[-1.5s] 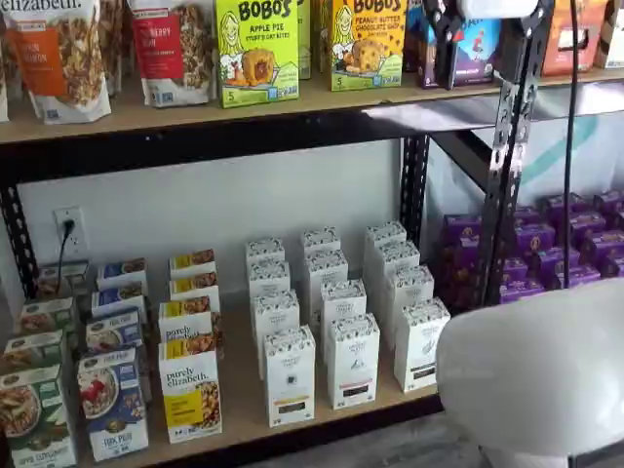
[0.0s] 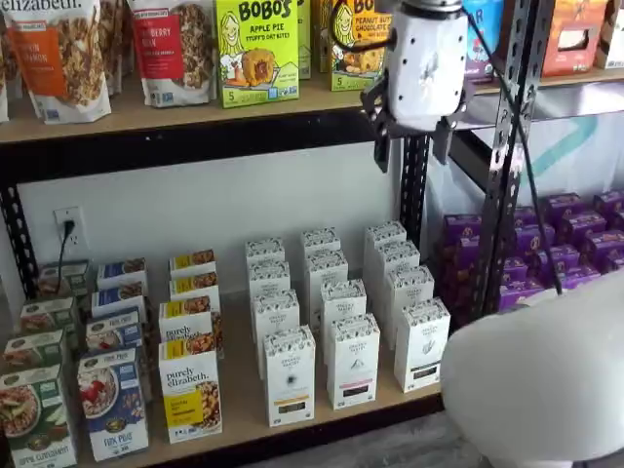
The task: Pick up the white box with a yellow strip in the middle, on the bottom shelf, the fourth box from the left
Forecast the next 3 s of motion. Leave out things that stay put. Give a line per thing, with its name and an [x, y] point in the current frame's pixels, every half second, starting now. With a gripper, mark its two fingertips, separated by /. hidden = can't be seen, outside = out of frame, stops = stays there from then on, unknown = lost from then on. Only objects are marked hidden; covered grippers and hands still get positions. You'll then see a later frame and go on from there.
gripper: [384, 163]/[437, 157] [348, 217]/[398, 208] [316, 247]/[363, 242] [309, 277]/[355, 270] [311, 293]/[353, 284] [305, 311]/[345, 302] [300, 330]/[338, 322]

